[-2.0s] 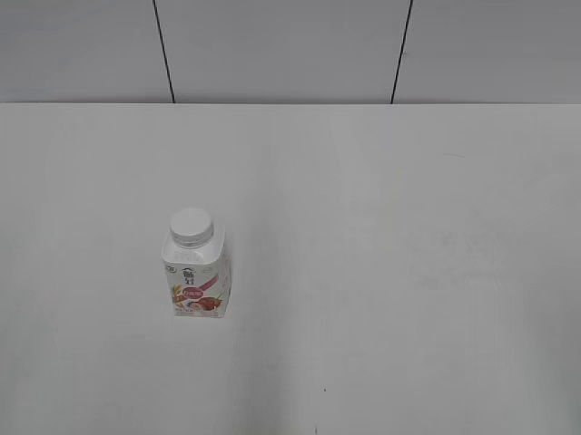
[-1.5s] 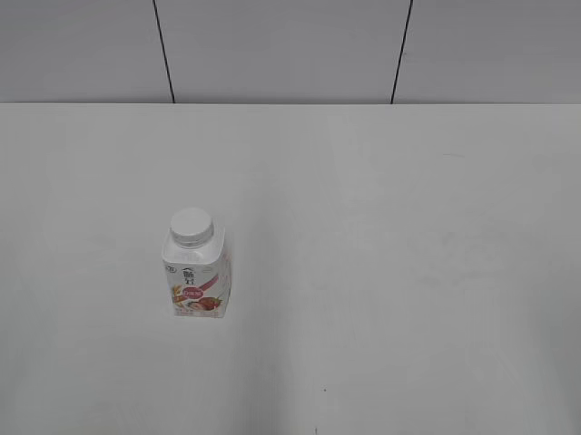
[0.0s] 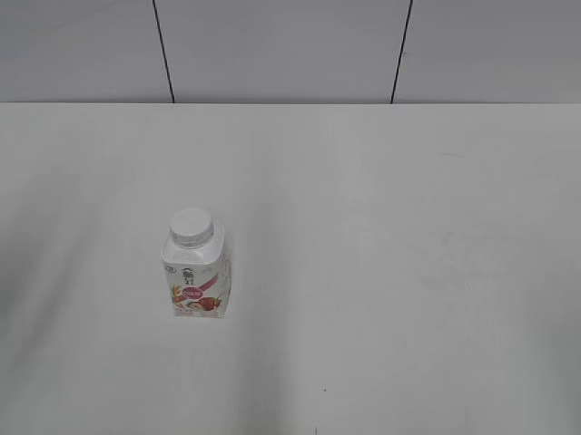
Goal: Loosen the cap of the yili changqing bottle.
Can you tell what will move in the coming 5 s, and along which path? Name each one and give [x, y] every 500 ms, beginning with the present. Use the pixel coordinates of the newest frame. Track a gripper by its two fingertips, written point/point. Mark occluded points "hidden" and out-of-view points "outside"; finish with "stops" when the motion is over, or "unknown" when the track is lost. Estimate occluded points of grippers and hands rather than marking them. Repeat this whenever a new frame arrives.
robot's left gripper: outside outside [65, 229]/[91, 240] [128, 271]/[150, 292] [141, 277]/[171, 312] [160, 271]/[178, 308] [172, 259]/[181, 297] [186, 266]/[190, 302] [204, 273]/[206, 310] [219, 277]/[221, 313] [220, 277]/[222, 311]

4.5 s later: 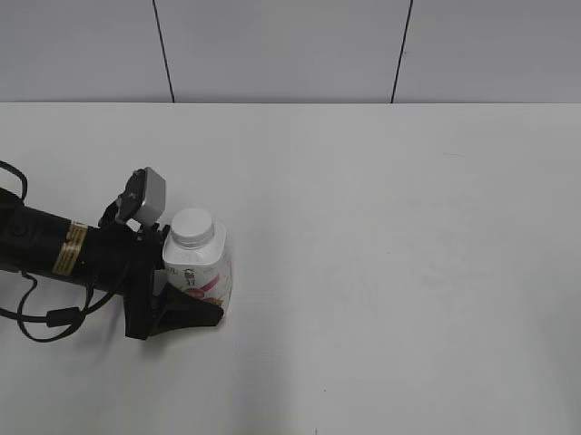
white capped yogurt bottle: [198, 265] [199, 265] [206, 268] [254, 243] [293, 219] [299, 224] [298, 233] [301, 234] stops
robot's left gripper: [219, 277]/[221, 313] [220, 277]/[222, 311] [223, 282]/[225, 310] [273, 262]/[275, 293] [318, 228]/[328, 254] [315, 228]/[326, 254] [313, 248]/[324, 272] [315, 249]/[326, 272] [316, 251]/[326, 275] [316, 249]/[327, 272] [316, 247]/[327, 270]

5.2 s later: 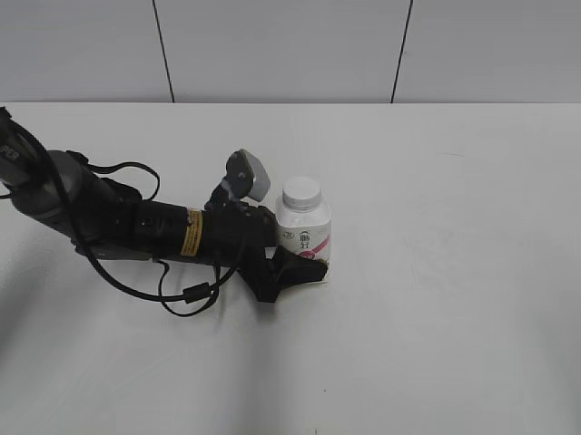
robot's left gripper: [315, 247]/[327, 270] [317, 246]/[329, 272] [312, 226]/[322, 256] [308, 238]/[316, 269] [309, 237]/[316, 268] [308, 238]/[316, 269] [308, 238]/[315, 265] stops
robot's right gripper: outside outside outside outside outside outside outside outside [372, 129]/outside outside [462, 176]/[526, 191]

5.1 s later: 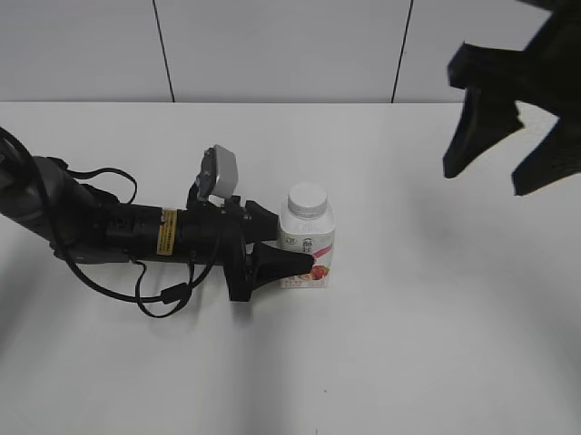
robot's right gripper: [438, 174]/[500, 188] [338, 158]/[391, 170] [301, 182]/[351, 190] [274, 198]/[323, 205] [276, 200]/[323, 206] [283, 202]/[322, 206] [284, 204]/[319, 202] [293, 215]/[310, 196] [303, 217]/[304, 192] [303, 217]/[304, 192] [301, 223]/[302, 189]

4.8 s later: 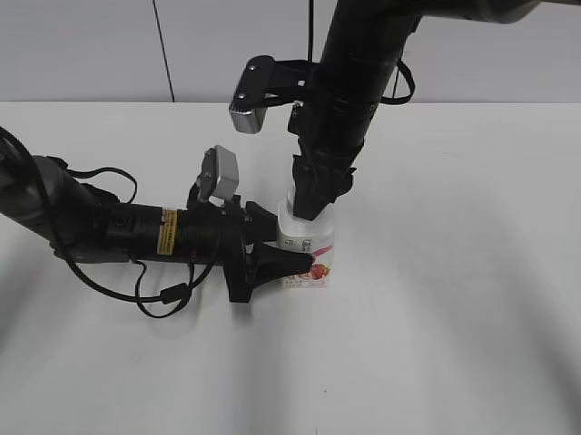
robot's right gripper: [303, 218]/[304, 191] [298, 223]/[302, 188] [292, 205]/[327, 184] [276, 201]/[325, 197] [278, 186]/[328, 187] [278, 195]/[329, 197] [286, 200]/[324, 201] [286, 199]/[321, 197] [291, 204]/[311, 186] [301, 214]/[309, 190] [307, 216]/[304, 190]

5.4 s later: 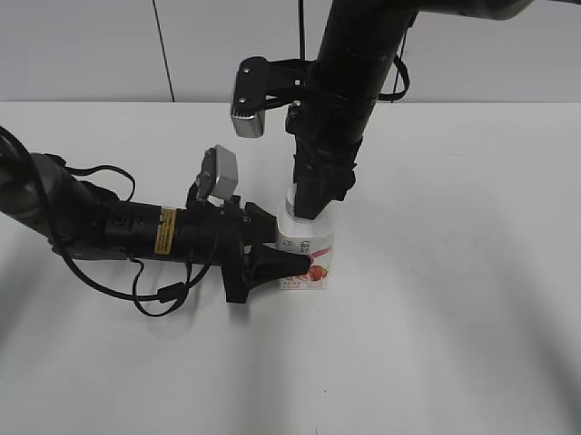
robot's right gripper: [307, 216]/[303, 190] [307, 216]/[303, 189] [294, 221]/[293, 185] [279, 190]/[309, 166] [275, 179]/[324, 173] [275, 183]/[327, 183] [273, 199]/[320, 200] [272, 207]/[317, 209] [272, 207]/[316, 209] [281, 207]/[318, 208] [287, 208]/[320, 202]

